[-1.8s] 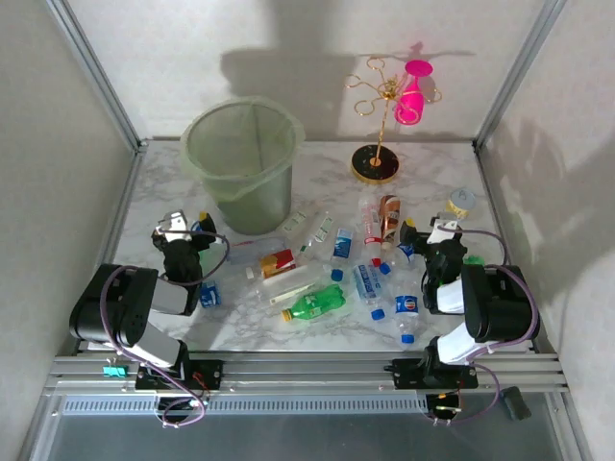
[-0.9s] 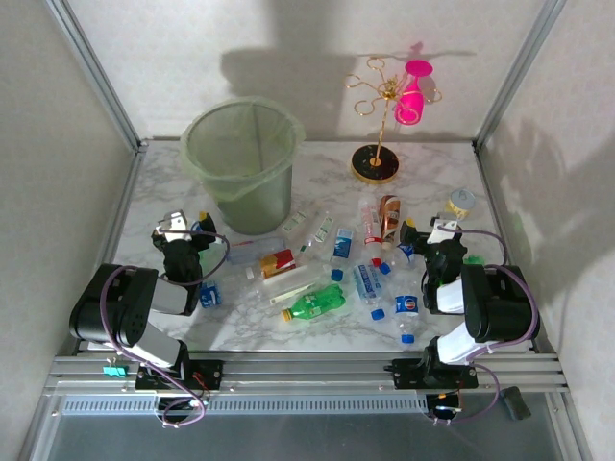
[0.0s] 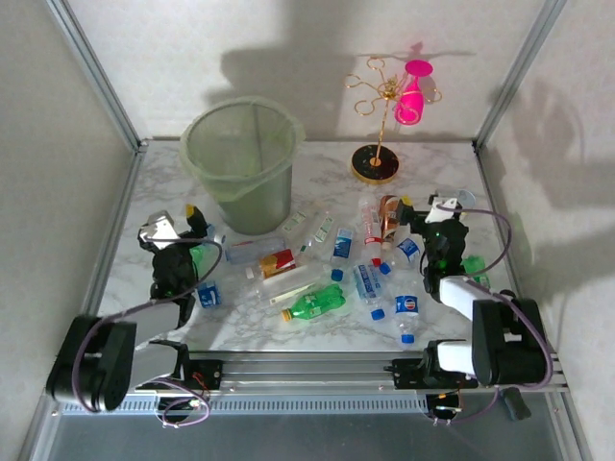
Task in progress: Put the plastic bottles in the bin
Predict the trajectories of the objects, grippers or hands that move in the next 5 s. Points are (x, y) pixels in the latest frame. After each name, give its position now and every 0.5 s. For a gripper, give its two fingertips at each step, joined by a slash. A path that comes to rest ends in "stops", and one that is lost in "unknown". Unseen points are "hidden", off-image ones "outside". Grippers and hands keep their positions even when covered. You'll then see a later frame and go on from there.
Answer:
clear bottle with blue label: (214, 293) (214, 293) (214, 293) (214, 293) (214, 293) (214, 293) (215, 291) (214, 285) (208, 266) (225, 200) (238, 142)
robot's left gripper: (152, 220)/(186, 206) (139, 223)/(172, 211) (142, 264)/(162, 233) (182, 311)/(190, 273) (205, 308)/(208, 272) (212, 309)/(216, 276) (218, 301)/(220, 277) (214, 301)/(216, 281) (204, 276)/(211, 255) (193, 210)/(207, 195) (241, 153)/(257, 142)
robot's right gripper: (407, 197)/(441, 198) (350, 192)/(381, 185) (342, 223)/(371, 221) (357, 239)/(390, 244) (358, 231)/(391, 238) (363, 215)/(398, 220) (363, 216)/(399, 217) (364, 212)/(401, 212) (348, 208)/(380, 203) (330, 206)/(355, 197) (323, 201)/(351, 194)

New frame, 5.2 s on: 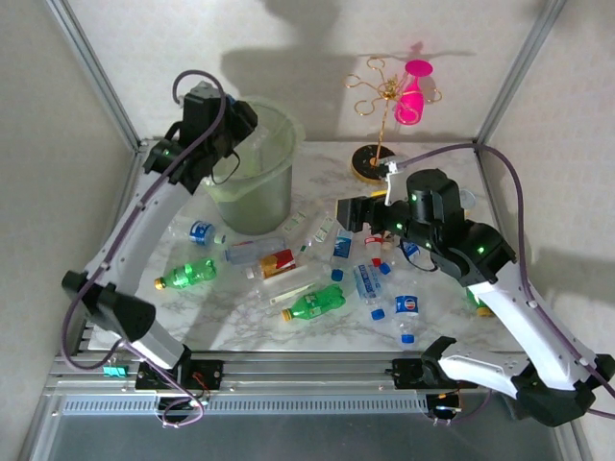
clear bottle with blue label: (240, 121) (244, 142) hidden hidden hidden hidden hidden hidden hidden hidden hidden
robot's left gripper: (233, 126)/(248, 113) (239, 148)/(254, 137) (246, 171)/(260, 162) (244, 175)/(262, 162) (237, 161)/(257, 142) (239, 160)/(259, 141) (176, 164)/(194, 140) (178, 264)/(189, 234) (185, 287)/(188, 252) (184, 284)/(186, 254) (187, 290)/(191, 267)
robot's right gripper: (339, 203)/(370, 196) (346, 209)/(379, 204) (345, 210)/(378, 205) (346, 209)/(379, 204) (348, 208)/(384, 201) (352, 207)/(388, 200) (357, 215)/(392, 208) (351, 224)/(384, 216) (353, 228)/(386, 222) (348, 225)/(381, 220) (347, 224)/(380, 219)

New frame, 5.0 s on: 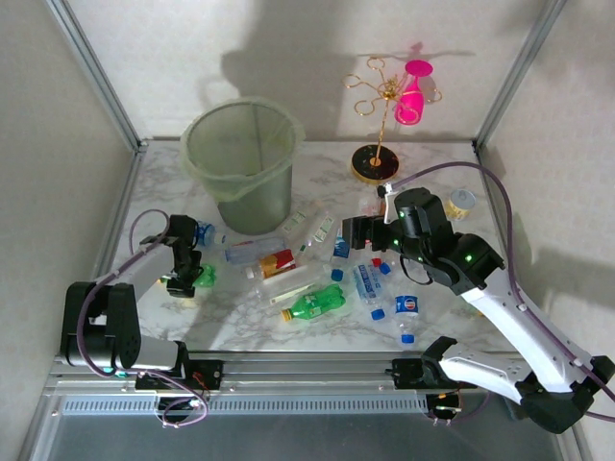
green bottle with yellow cap: (188, 278) (183, 274) (200, 225) (218, 176) (234, 138) (241, 143) (248, 148) hidden hidden hidden hidden
robot's left gripper: (187, 290)/(191, 267) (180, 284)/(184, 266) (146, 242)/(150, 221) (169, 158)/(186, 146) (228, 137)/(248, 131) (240, 142)/(257, 135) (247, 156)/(264, 149) (244, 163)/(267, 153) (240, 150)/(262, 139) (196, 141)/(219, 129) (152, 215)/(167, 192)
robot's right gripper: (347, 224)/(380, 219) (347, 224)/(380, 219) (338, 208)/(370, 202) (301, 194)/(330, 181) (308, 167)/(337, 162) (331, 192)/(359, 192) (333, 196)/(363, 196) (333, 196)/(363, 196) (335, 194)/(365, 193) (298, 193)/(326, 181) (285, 199)/(314, 186)

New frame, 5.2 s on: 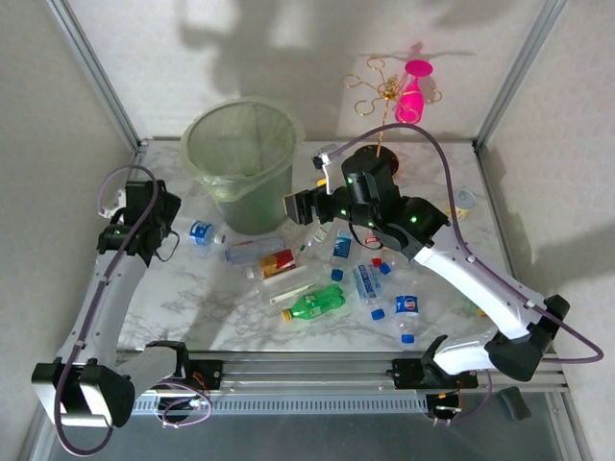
blue-label bottle with white cap: (196, 231) (196, 231) (196, 232) (193, 233) (189, 233) (185, 208) (199, 133) (238, 123) hidden hidden hidden
robot's left gripper: (151, 227)/(165, 201) (171, 249)/(189, 223) (179, 242)/(196, 216) (181, 247)/(193, 228) (176, 237)/(187, 221) (171, 206)/(184, 189) (191, 124)/(209, 110) (232, 123)/(251, 113) (251, 152)/(269, 146) (255, 165)/(277, 157) (253, 152)/(277, 144)
robot's right gripper: (288, 199)/(317, 185) (302, 205)/(332, 191) (312, 211)/(343, 198) (314, 210)/(345, 198) (315, 209)/(347, 197) (306, 210)/(336, 197) (306, 207)/(337, 195) (315, 211)/(347, 202) (318, 213)/(349, 204) (318, 213)/(349, 204) (325, 210)/(357, 202)

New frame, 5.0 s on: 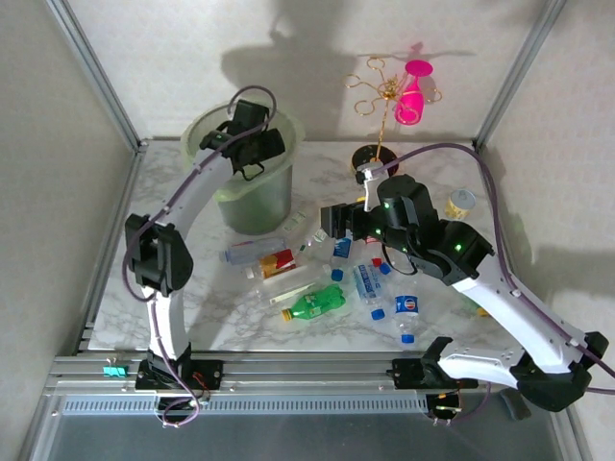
clear water bottle with blue cap: (369, 287) (369, 287) (369, 287) (369, 287) (369, 287) (368, 287) (364, 268) (354, 217) (344, 182) (343, 176) (342, 171)
robot's left gripper: (253, 153)/(277, 144) (251, 145)/(276, 137) (252, 204)/(276, 201) (252, 222)/(276, 220) (255, 225)/(278, 223) (255, 225)/(278, 224) (259, 215)/(283, 212) (281, 173)/(306, 175) (319, 179)/(333, 185) (331, 176)/(331, 178) (341, 174)/(339, 175)
robot's right gripper: (325, 210)/(357, 202) (342, 221)/(373, 214) (344, 272)/(376, 266) (358, 276)/(389, 275) (352, 278)/(381, 275) (353, 277)/(376, 274) (357, 274)/(375, 272) (349, 181)/(368, 183) (348, 160)/(357, 161) (347, 157)/(346, 156) (348, 153)/(346, 153)

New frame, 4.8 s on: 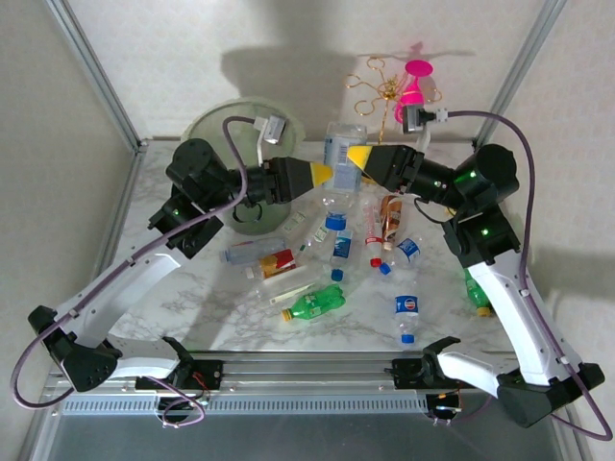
clear water bottle with blue cap: (342, 172) (341, 170) (313, 145) (265, 111) (230, 114) (241, 142) hidden hidden hidden hidden hidden
robot's left gripper: (334, 172)/(333, 173) (347, 173)/(347, 173) (313, 145)/(318, 144) (251, 111)/(265, 102) (227, 115)/(241, 105) (238, 152)/(252, 143) (242, 162)/(260, 152) (241, 156)/(263, 144) (267, 133)/(293, 126) (271, 183)/(292, 181) (274, 182)/(293, 180)
robot's right gripper: (349, 152)/(347, 152) (347, 152)/(346, 152) (351, 149)/(363, 153) (365, 164)/(388, 171) (364, 177)/(390, 184) (367, 187)/(395, 193) (367, 189)/(395, 195) (370, 189)/(399, 196) (384, 225)/(415, 239) (386, 279)/(419, 293) (388, 288)/(418, 300)

